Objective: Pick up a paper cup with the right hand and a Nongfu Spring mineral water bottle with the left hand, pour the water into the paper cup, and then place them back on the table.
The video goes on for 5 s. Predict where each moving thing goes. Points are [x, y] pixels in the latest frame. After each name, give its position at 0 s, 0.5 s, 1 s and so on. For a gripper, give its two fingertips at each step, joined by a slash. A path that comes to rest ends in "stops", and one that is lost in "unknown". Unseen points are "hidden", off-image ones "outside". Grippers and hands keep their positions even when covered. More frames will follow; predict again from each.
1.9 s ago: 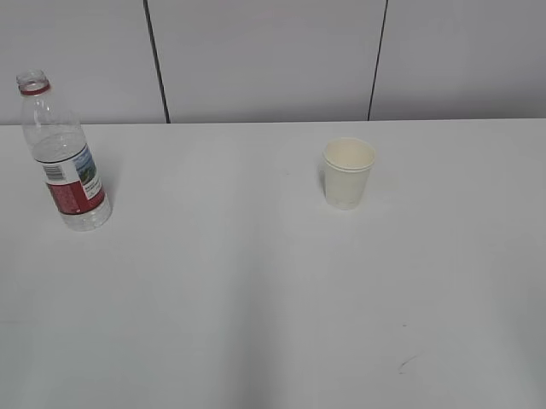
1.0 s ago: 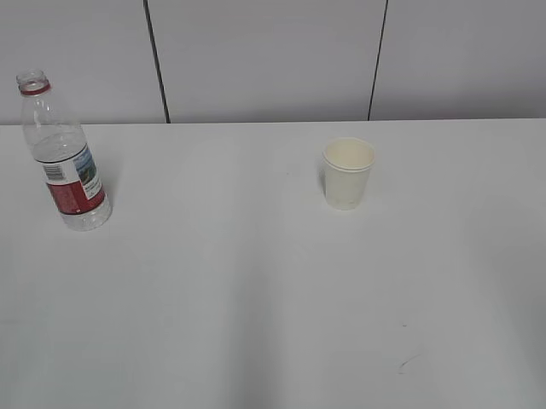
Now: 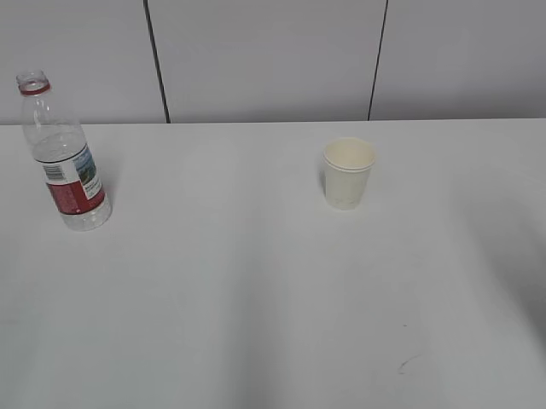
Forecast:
robot's right gripper: outside [498, 164]/outside [430, 186]/[473, 167] [397, 195]/[436, 182] [383, 194]/[420, 181] [374, 197]/[411, 182] [359, 186]/[394, 169] [346, 194]/[379, 177] [326, 196]/[357, 178] [324, 185]/[355, 169] [324, 178]/[354, 163]

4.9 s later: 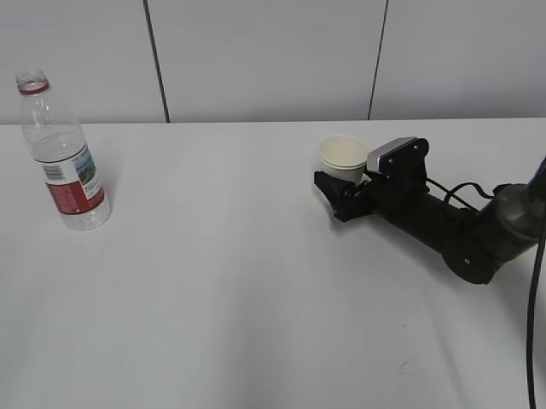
white paper cup: [342, 170] [338, 171] [333, 167] [316, 159] [296, 168] [300, 170] [303, 171] [303, 172] [304, 174] stops
robot's left gripper: outside outside outside outside outside outside outside/[14, 165] [14, 156]/[63, 157] [42, 164]/[87, 166] [65, 170]/[106, 173] [68, 163]/[106, 166]
robot's right gripper: [323, 178]/[355, 162] [323, 178]/[346, 165] [321, 163]/[346, 146] [296, 168]/[318, 148] [278, 177]/[300, 157] [283, 174]/[306, 156] [284, 179]/[307, 161] [284, 179]/[307, 162] [285, 181]/[308, 164] stops

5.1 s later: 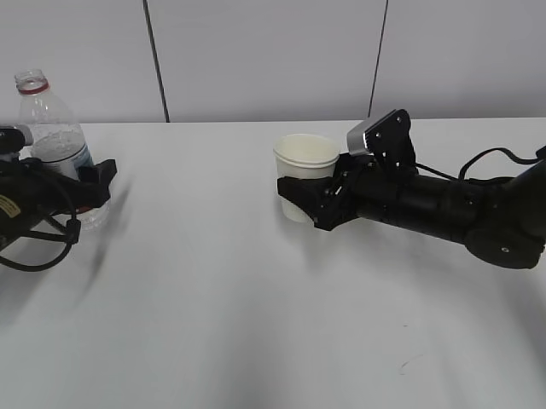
clear water bottle with red label: [64, 158] [65, 156] [81, 128] [111, 93] [139, 89] [146, 93] [146, 96] stops
white paper cup: [305, 177] [305, 177] [278, 182] [223, 190] [208, 185] [208, 183] [208, 182] [207, 181] [210, 171] [212, 172] [215, 172]
robot's left gripper: [68, 162]/[106, 165] [75, 160]/[99, 162] [84, 142]/[109, 146] [123, 101]/[144, 113] [155, 88]/[172, 108] [156, 86]/[172, 110] [155, 87]/[170, 113] [155, 86]/[170, 113] [156, 86]/[169, 113] [152, 82]/[165, 109] [150, 80]/[163, 108]
robot's right gripper: [287, 184]/[311, 167] [287, 184]/[311, 167] [271, 191]/[294, 172] [200, 204]/[222, 180] [192, 194]/[217, 171] [202, 182]/[228, 160] [195, 178]/[220, 153] [194, 187]/[218, 160] [197, 177]/[223, 151] [199, 183]/[224, 157] [202, 178]/[228, 153]

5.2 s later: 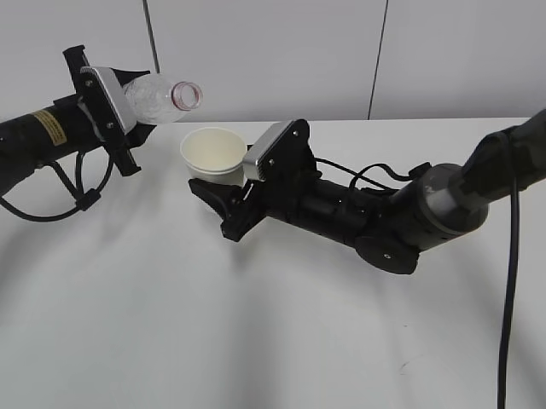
white paper cup: [216, 171] [217, 177] [217, 178] [217, 179] [217, 183] [216, 190] stops
robot's right gripper: [202, 179]/[228, 153] [203, 186]/[229, 160] [204, 185]/[229, 160] [204, 185]/[229, 160] [207, 192]/[232, 167] [205, 199]/[229, 172] stops

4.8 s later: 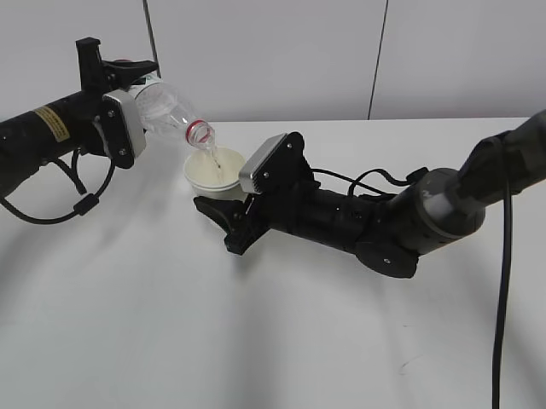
clear water bottle with red label: [150, 101] [150, 101] [151, 102] [149, 100] [146, 98] [143, 100] [141, 106] [142, 116] [142, 109] stops
white paper cup: [218, 187] [218, 188] [218, 189] [219, 187] [222, 182] [242, 165] [284, 149] [337, 140] [341, 160] stops
robot's left gripper: [155, 71]/[161, 99] [155, 71]/[161, 98] [155, 71]/[161, 98] [154, 70]/[160, 97] [150, 71]/[162, 99] [143, 91]/[162, 112] [149, 130]/[168, 142] [151, 121]/[170, 130] [152, 116]/[171, 125] stops
robot's right gripper: [206, 197]/[231, 171] [206, 197]/[231, 171] [207, 198]/[231, 171] [207, 199]/[231, 173] [211, 190]/[236, 166] [220, 174]/[247, 154] [283, 148]/[311, 134] [325, 147]/[352, 134] [330, 166]/[357, 155] [328, 165]/[359, 154] [328, 172]/[360, 160]

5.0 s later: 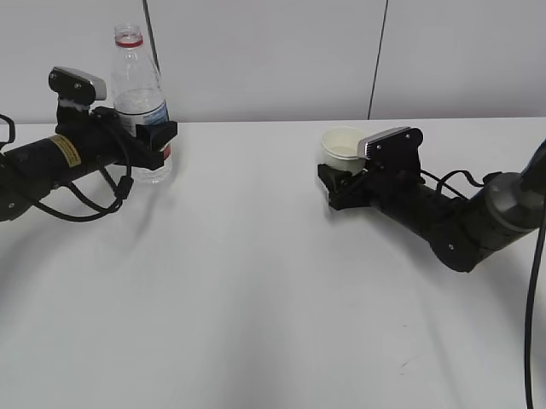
clear water bottle with red label: [142, 110] [143, 112] [144, 112] [143, 114] [144, 118] [145, 126] [146, 132] stops
robot's left gripper: [152, 116]/[171, 125] [153, 117]/[172, 126] [155, 118]/[173, 128] [155, 120]/[173, 127] [155, 130]/[174, 137] [156, 132]/[181, 142] [154, 143]/[183, 152] [129, 148]/[158, 157] [122, 168]/[151, 176] [70, 129]/[114, 140] [45, 243]/[93, 249]
robot's right gripper: [328, 170]/[360, 158] [332, 175]/[365, 163] [345, 185]/[379, 173] [374, 159]/[414, 146] [390, 135]/[433, 121] [387, 139]/[430, 124] [387, 139]/[430, 124] [385, 140]/[426, 125] [381, 151]/[421, 134] [402, 188]/[444, 171] [478, 268]/[522, 249]

